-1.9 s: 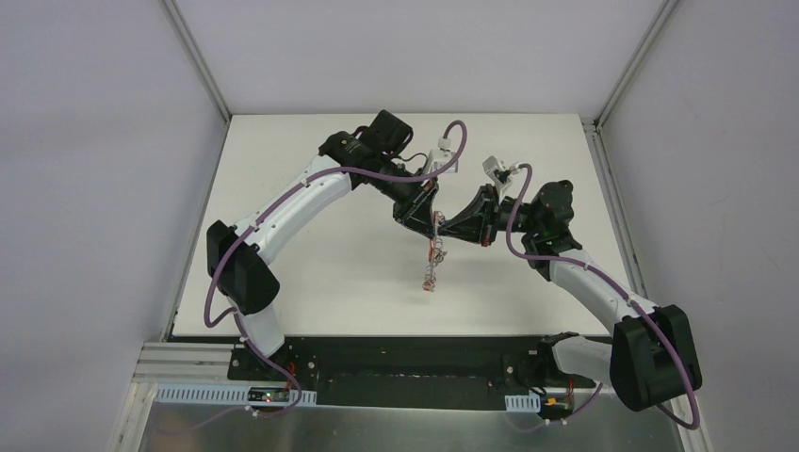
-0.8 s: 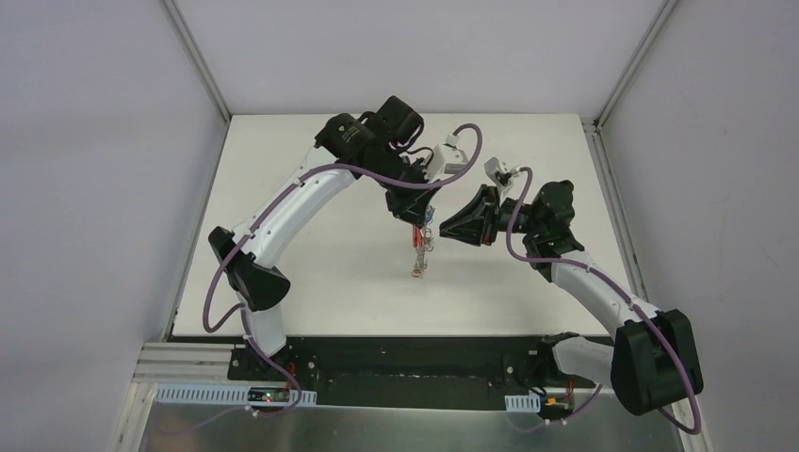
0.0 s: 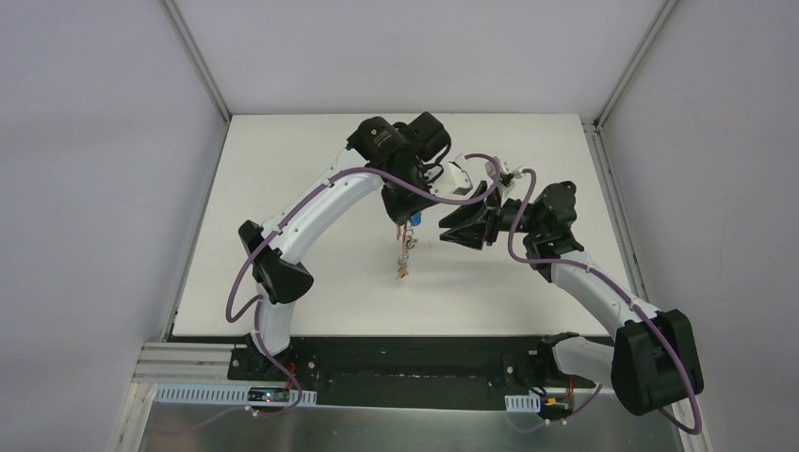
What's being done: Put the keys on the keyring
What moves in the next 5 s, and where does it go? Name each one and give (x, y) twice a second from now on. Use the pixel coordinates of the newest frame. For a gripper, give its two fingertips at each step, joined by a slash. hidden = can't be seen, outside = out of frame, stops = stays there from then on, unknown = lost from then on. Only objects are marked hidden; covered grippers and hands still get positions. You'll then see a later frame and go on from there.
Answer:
metal keyring with red handle and keys: (404, 245) (409, 245) (420, 259) (422, 264) (425, 257) (429, 259) stops
key with blue tag: (416, 220) (424, 231) (429, 239) (429, 241) (430, 230) stops
robot's left gripper: (402, 220)/(403, 223) (407, 229)/(408, 232) (419, 243)/(420, 246) (421, 244)/(422, 247) (423, 234)/(424, 237) (426, 236)/(427, 238) stops

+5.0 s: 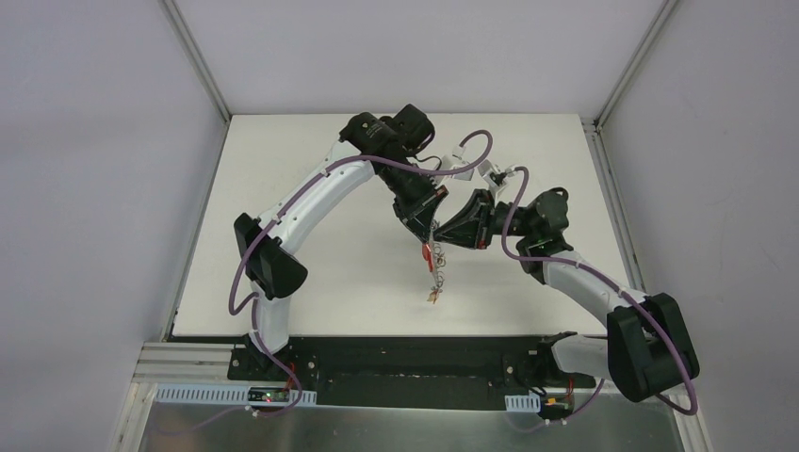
metal keyring with red handle and keys: (433, 256) (432, 257) (435, 254) (437, 248) (439, 242) (442, 242) (443, 241) (443, 242) (442, 242) (429, 247) (424, 248)
robot's left gripper: (429, 238)/(430, 240) (431, 239)/(431, 241) (434, 236)/(435, 239) (427, 226)/(429, 234) (433, 218)/(435, 227) (440, 221)/(441, 229) (444, 219)/(444, 226) (445, 220)/(446, 225) (446, 220)/(446, 222) (432, 223)/(432, 226) (424, 225)/(424, 228)
robot's right gripper: (433, 235)/(433, 233) (433, 233)/(433, 233) (437, 229)/(437, 229) (442, 222)/(442, 222) (445, 219)/(445, 219) (446, 218)/(446, 218) (446, 218)/(446, 218) (447, 219)/(447, 218) (447, 218)/(447, 218) (448, 222)/(448, 218) (443, 234)/(442, 224)

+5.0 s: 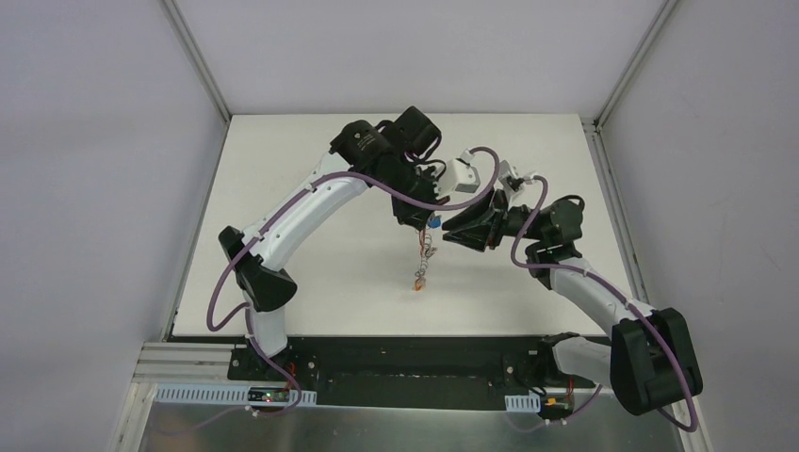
metal keyring with red handle and keys: (424, 248) (411, 244) (396, 238) (388, 229) (405, 239) (421, 252) (425, 256) (428, 260) (429, 261) (434, 253) (439, 247)
key with blue tag: (434, 221) hidden hidden hidden hidden (433, 231) (434, 237) (434, 242) hidden hidden hidden
robot's left gripper: (424, 225)/(425, 228) (412, 220)/(412, 223) (398, 208)/(397, 212) (392, 194)/(392, 197) (407, 212)/(406, 215) (423, 230)/(423, 233) (429, 236)/(429, 239) (431, 237)/(431, 241) (432, 237)/(433, 240) (435, 232)/(435, 236) (429, 227)/(430, 236)
robot's right gripper: (443, 233)/(442, 224) (441, 234)/(440, 224) (441, 235)/(440, 225) (440, 237)/(440, 227) (443, 239)/(442, 229) (443, 242)/(441, 231) (439, 244)/(436, 234) (435, 244)/(433, 237) (433, 239)/(433, 238) (436, 233)/(436, 233) (442, 228)/(442, 228)

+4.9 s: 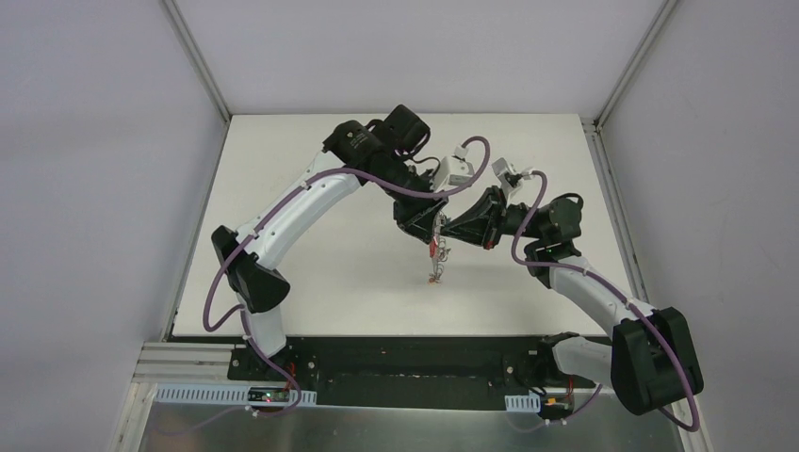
robot's left gripper: (432, 231)/(433, 239) (435, 225)/(435, 235) (437, 231)/(437, 234) (441, 232)/(441, 234) (442, 231)/(442, 234) (443, 233)/(443, 236) (442, 224)/(442, 232) (443, 225)/(443, 234) (446, 226)/(446, 229) (441, 228)/(441, 230) (434, 229)/(434, 232)

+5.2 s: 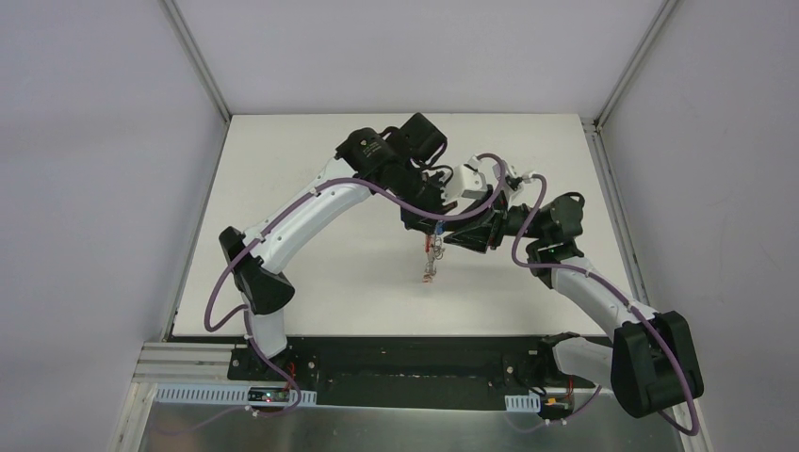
metal keyring with red handle and keys: (433, 251) (436, 265) (437, 261) (437, 253) (439, 248) (443, 248) (443, 248) (446, 248) (447, 250) stops
robot's left gripper: (434, 230)/(434, 233) (437, 239)/(437, 242) (438, 238)/(439, 241) (438, 230)/(439, 236) (441, 233)/(441, 236) (442, 232)/(442, 235) (439, 236)/(439, 239) (441, 234)/(441, 236) (445, 236)/(445, 238) stops

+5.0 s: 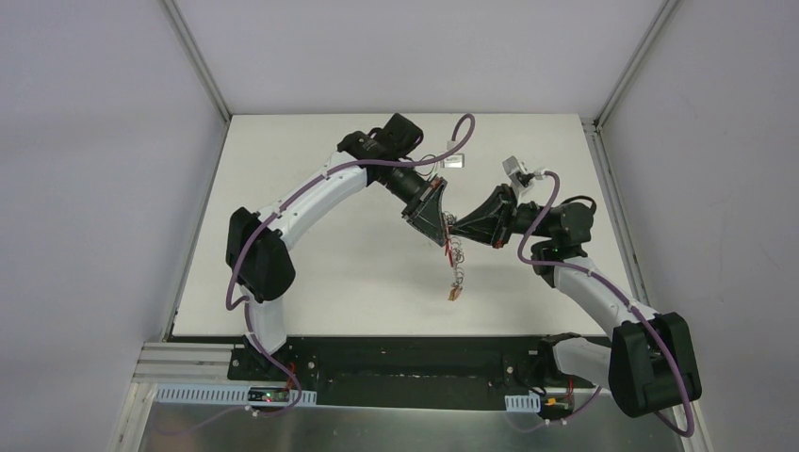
key with blue tag: hidden hidden (458, 235) (452, 225) stops
robot's left gripper: (449, 240)/(449, 241) (460, 234)/(460, 235) (452, 232)/(452, 233) (443, 235)/(443, 239) (444, 230)/(444, 237) (446, 234)/(446, 236) (442, 233)/(442, 235) (437, 229)/(436, 250) (446, 222)/(449, 246) (451, 235)/(453, 244) (448, 239)/(449, 247)

